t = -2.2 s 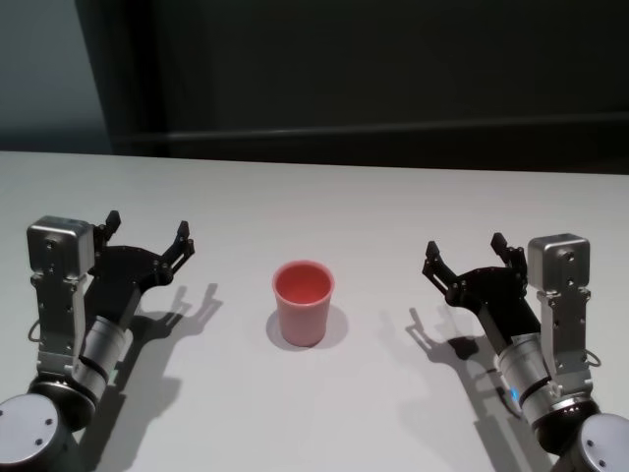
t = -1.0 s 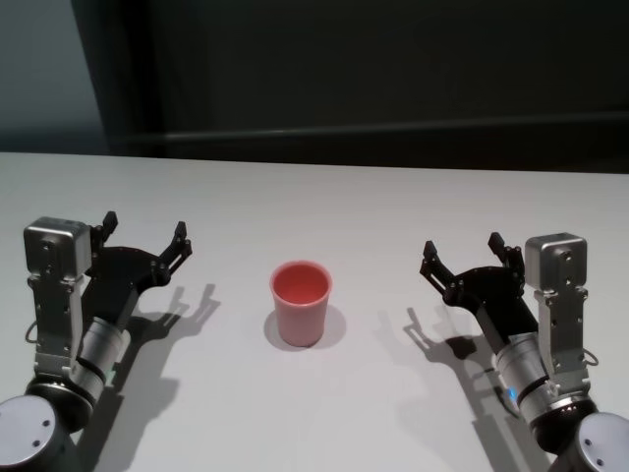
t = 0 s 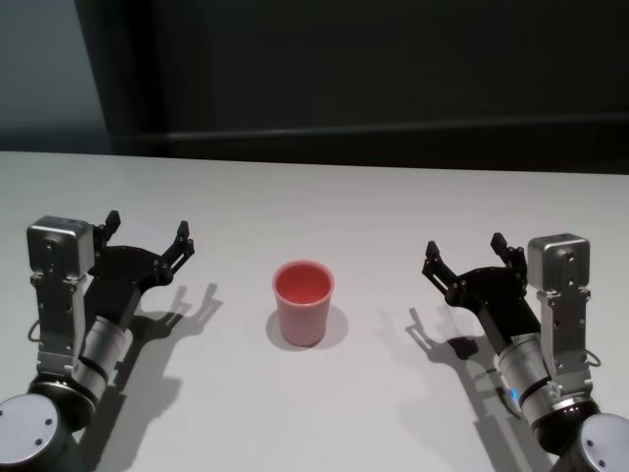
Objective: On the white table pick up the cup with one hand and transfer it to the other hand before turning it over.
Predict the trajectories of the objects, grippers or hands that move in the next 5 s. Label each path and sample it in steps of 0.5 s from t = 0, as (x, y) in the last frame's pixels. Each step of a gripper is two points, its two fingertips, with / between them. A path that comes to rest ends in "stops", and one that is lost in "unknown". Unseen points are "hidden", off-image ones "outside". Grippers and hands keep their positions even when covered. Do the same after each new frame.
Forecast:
robot's left gripper: (115, 216)/(179, 225) (115, 216)/(179, 225) (115, 216)/(179, 225) (115, 216)/(179, 225) (114, 209)/(177, 222) (113, 180)/(177, 206) (143, 145)/(197, 195) (179, 128)/(214, 196) (217, 136)/(231, 211) (257, 170)/(249, 244) (288, 207)/(262, 275)

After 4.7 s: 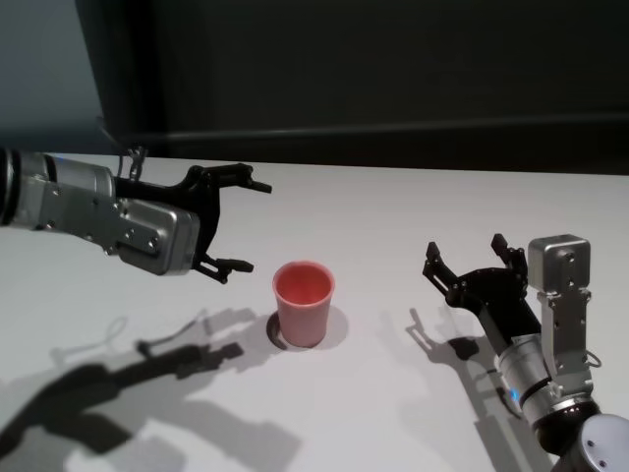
pink plastic cup: (302, 304) (302, 304) (302, 304) (302, 304) (302, 304) (302, 304) (302, 304) (302, 304) (307, 306) (315, 307) (320, 305)
robot's left gripper: (270, 185)/(255, 257) (298, 220)/(266, 284) (311, 247)/(265, 300) (311, 264)/(260, 309) (314, 279)/(262, 321) (317, 291)/(265, 331) (319, 296)/(267, 332) (317, 305)/(276, 332) (311, 313)/(288, 328) (305, 314)/(296, 320) (303, 314)/(299, 317)

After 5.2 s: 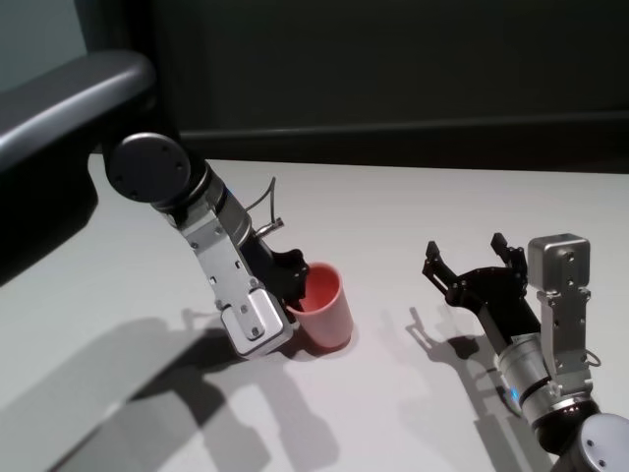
pink plastic cup: (320, 304) (317, 294) (301, 261) (295, 201) (290, 142) (329, 116) (369, 118) (402, 129) (414, 151) stops
robot's left gripper: (303, 314)/(299, 316) (299, 304)/(295, 307) (292, 276)/(289, 280) (289, 224)/(289, 229) (289, 166)/(290, 170) (321, 137)/(323, 142) (367, 130)/(369, 135) (397, 152)/(399, 156) (408, 173)/(409, 178) (408, 182)/(409, 187) (402, 179)/(403, 184)

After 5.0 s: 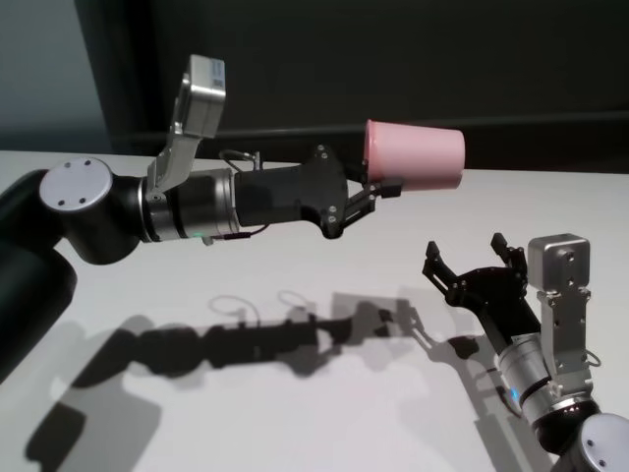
robot's right gripper: (432, 242)/(493, 236) (432, 242)/(493, 236) (432, 242)/(493, 236) (432, 242)/(493, 236) (435, 242)/(496, 237) (456, 242)/(514, 246) (485, 241)/(538, 254) (505, 226)/(548, 251) (523, 209)/(548, 243) (531, 194)/(543, 234) (532, 181)/(530, 222)

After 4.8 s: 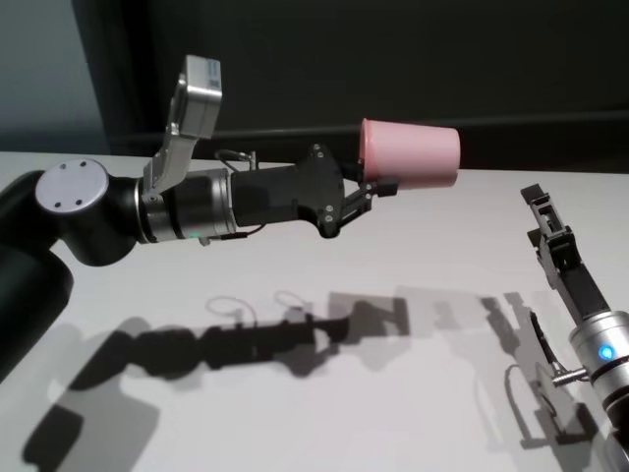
robot's right gripper: (531, 187)/(535, 227) (531, 172)/(523, 214) (535, 156)/(513, 198) (536, 148)/(507, 190) (530, 149)/(502, 191) (518, 142)/(489, 185) (495, 129)/(465, 172) (476, 117)/(447, 161) (466, 114)/(438, 158) (454, 116)/(428, 160) (447, 119)/(422, 163)

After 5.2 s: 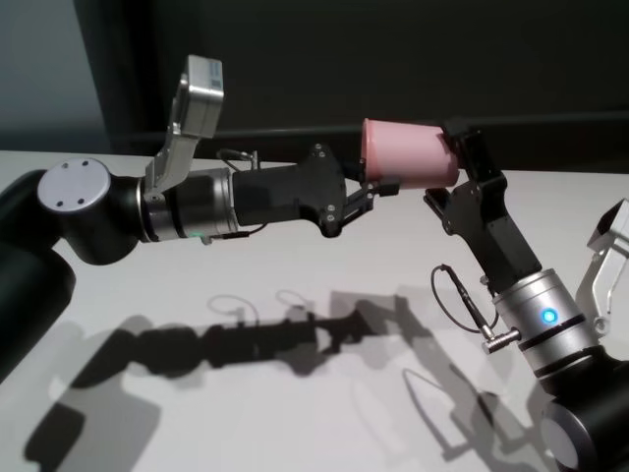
robot's left gripper: (400, 178)/(401, 183) (400, 178)/(401, 183) (400, 178)/(401, 183) (400, 178)/(401, 183) (400, 177)/(401, 183) (402, 171)/(407, 189) (402, 158)/(412, 203) (399, 150)/(413, 211) (394, 149)/(408, 212) (359, 151)/(376, 214) (295, 150)/(321, 210)

